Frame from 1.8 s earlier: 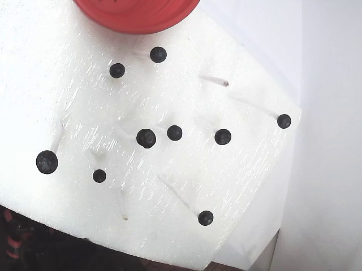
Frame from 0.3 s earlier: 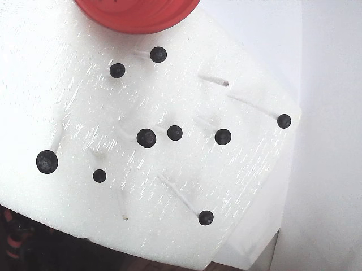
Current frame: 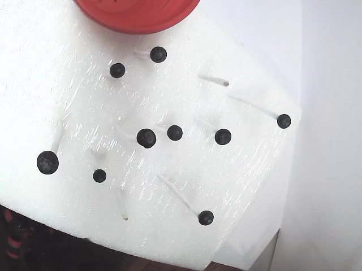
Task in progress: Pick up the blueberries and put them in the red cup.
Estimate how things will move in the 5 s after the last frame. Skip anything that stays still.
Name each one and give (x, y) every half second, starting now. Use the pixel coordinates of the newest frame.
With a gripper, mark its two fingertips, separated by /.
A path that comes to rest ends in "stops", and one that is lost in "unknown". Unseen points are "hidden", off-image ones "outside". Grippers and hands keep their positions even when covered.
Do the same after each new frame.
black gripper with pink fingertips: outside outside outside outside outside outside outside outside outside (236, 267)/(253, 265) (217, 255)/(236, 253)

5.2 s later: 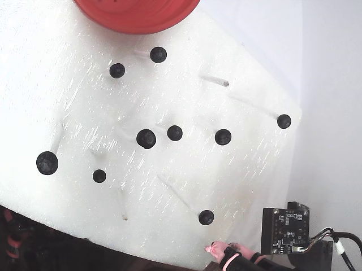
blueberry: (206, 217) (206, 217) (206, 217) (206, 217) (206, 217) (211, 218) (221, 218) (232, 219) (243, 196) (242, 172) (230, 141)
black gripper with pink fingertips: (212, 247)/(232, 246) (216, 229)/(236, 229) (202, 222)/(223, 222) (194, 216)/(215, 217) (190, 215)/(213, 215) (194, 217)/(217, 217) (204, 218)/(227, 217) (215, 219)/(237, 217) (225, 196)/(249, 195) (222, 172)/(248, 171) (207, 141)/(236, 140)

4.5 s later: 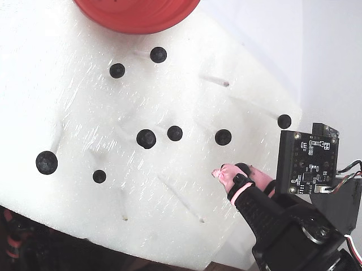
blueberry: (242, 172) (230, 141) (217, 110) (205, 78) (190, 47) (176, 31) hidden hidden (123, 1) stops
black gripper with pink fingertips: (222, 172)/(248, 171) (207, 141)/(236, 140) (193, 110)/(224, 110) (179, 78)/(212, 78) (163, 46)/(197, 48) (150, 21)/(182, 25) (144, 4)/(176, 7) (135, 0)/(171, 3) (138, 4)/(181, 7) (157, 20)/(196, 27) (172, 52)/(211, 59)

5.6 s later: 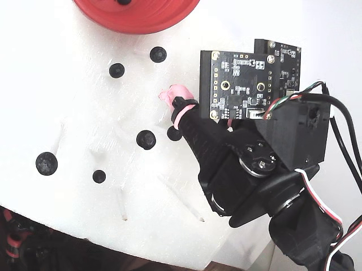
black gripper with pink fingertips: (170, 93)/(212, 98) (170, 92)/(211, 98) (146, 94)/(186, 98) (137, 87)/(175, 90) (135, 73)/(173, 76) (134, 58)/(171, 62) (132, 50)/(168, 55) (138, 48)/(168, 53) (136, 52)/(165, 57) (146, 54)/(174, 60) (161, 47)/(191, 53)

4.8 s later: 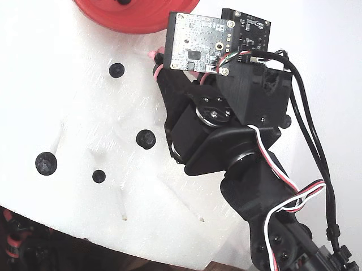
black gripper with pink fingertips: (157, 53)/(186, 59) (167, 37)/(199, 43) (170, 6)/(203, 12) (146, 2)/(182, 6) (132, 0)/(171, 2) (134, 12)/(174, 16) (132, 30)/(172, 35) (114, 59)/(157, 64) (121, 71)/(163, 75) (111, 81)/(151, 84) (89, 94)/(128, 94)

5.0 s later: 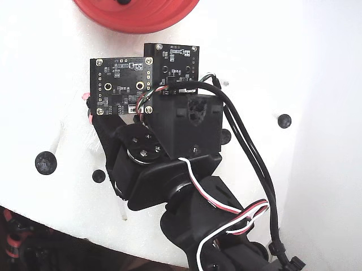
black gripper with pink fingertips: (89, 94)/(128, 94) (102, 80)/(139, 81) (104, 69)/(139, 72) (101, 62)/(135, 66) (94, 60)/(128, 64) (87, 68)/(118, 68) (91, 68)/(120, 69) (98, 67)/(125, 68) (109, 64)/(135, 66) (125, 58)/(153, 62) (139, 53)/(167, 58)

